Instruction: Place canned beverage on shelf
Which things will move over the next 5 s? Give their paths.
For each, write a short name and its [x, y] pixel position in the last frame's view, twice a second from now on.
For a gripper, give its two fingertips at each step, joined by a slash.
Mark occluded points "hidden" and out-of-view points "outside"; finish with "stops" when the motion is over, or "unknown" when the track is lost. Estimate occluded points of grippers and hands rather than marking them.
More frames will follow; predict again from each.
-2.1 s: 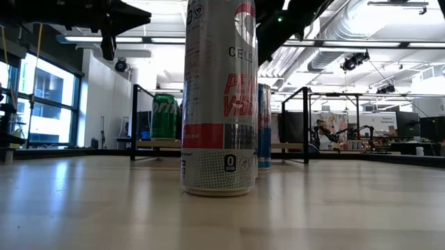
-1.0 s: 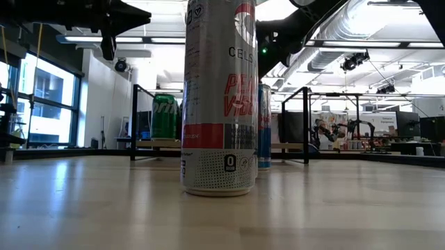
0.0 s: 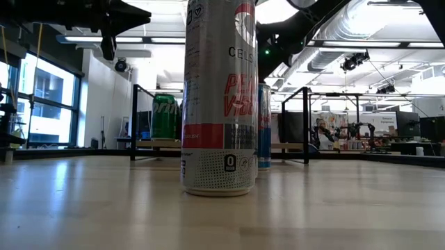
robot's left gripper: [151, 20]/[151, 20] [151, 20]/[151, 20] [151, 20]/[151, 20] [151, 19]/[151, 19] [150, 18]/[150, 18] outside outside outside outside [148, 5]/[148, 5] [148, 5]/[148, 5]
robot's right gripper: [213, 114]/[213, 114] [208, 112]/[208, 112] [203, 106]/[203, 106] [196, 106]/[196, 106] [204, 97]/[204, 97] [240, 21]/[240, 21] outside outside outside stops

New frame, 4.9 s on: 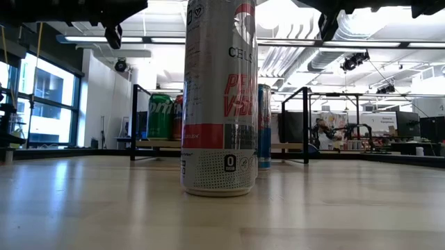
robot's left gripper: [148, 5]/[148, 5] [148, 5]/[148, 5] [148, 5]/[148, 5] [148, 5]/[148, 5] [148, 5]/[148, 5] [148, 6]/[148, 6] [148, 11]/[148, 11] stops
robot's right gripper: outside outside outside outside/[272, 12] outside/[249, 23] [233, 42]/[240, 62] [248, 102]/[249, 112] [251, 106]/[251, 112] [249, 73]/[249, 79] [231, 36]/[240, 43] [252, 75]/[263, 79]

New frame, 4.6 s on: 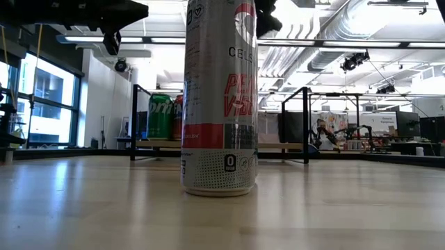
robot's right gripper: [235, 41]/[245, 48] [250, 85]/[262, 88] [240, 101]/[252, 103] [237, 100]/[255, 103] [241, 87]/[257, 92] [261, 47]/[275, 54] [287, 38]/[299, 46] [277, 53]/[280, 59] [283, 92]/[282, 92] [268, 111]/[268, 111] [255, 106]/[255, 106]

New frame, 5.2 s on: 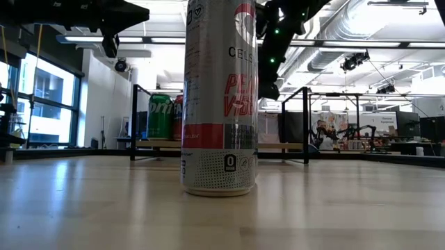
robot's right gripper: [250, 104]/[250, 104] [242, 101]/[242, 101] [260, 98]/[260, 98] [244, 101]/[244, 101] [240, 106]/[240, 106] [237, 107]/[237, 107] [234, 103]/[234, 103] [230, 98]/[230, 98] [229, 104]/[229, 104] [227, 102]/[227, 102] [230, 104]/[230, 104]

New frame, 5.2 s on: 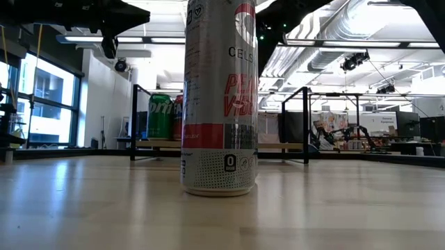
robot's left gripper: [150, 19]/[150, 19] [150, 19]/[150, 19] [150, 19]/[150, 19] [150, 23]/[150, 23] [150, 23]/[150, 23] [150, 23]/[150, 23] [150, 24]/[150, 24] [150, 24]/[150, 24] [150, 24]/[150, 24] [151, 21]/[151, 21] outside
robot's right gripper: [231, 110]/[231, 110] [215, 100]/[215, 100] [213, 94]/[213, 94] [217, 99]/[217, 99] [217, 121]/[217, 121] [220, 122]/[220, 122] [217, 118]/[217, 118] [240, 94]/[240, 94] [285, 40]/[285, 40] outside outside

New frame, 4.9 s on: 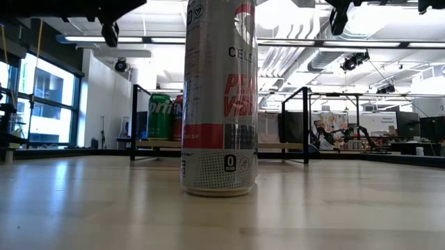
robot's left gripper: [147, 1]/[147, 1] outside [146, 0]/[146, 0] [146, 1]/[146, 1] [146, 1]/[146, 1] [146, 1]/[146, 1] [146, 1]/[146, 1] outside outside [216, 11]/outside [227, 54]/[200, 38]
robot's right gripper: outside outside outside outside outside outside outside outside outside outside [300, 4]/[300, 4]

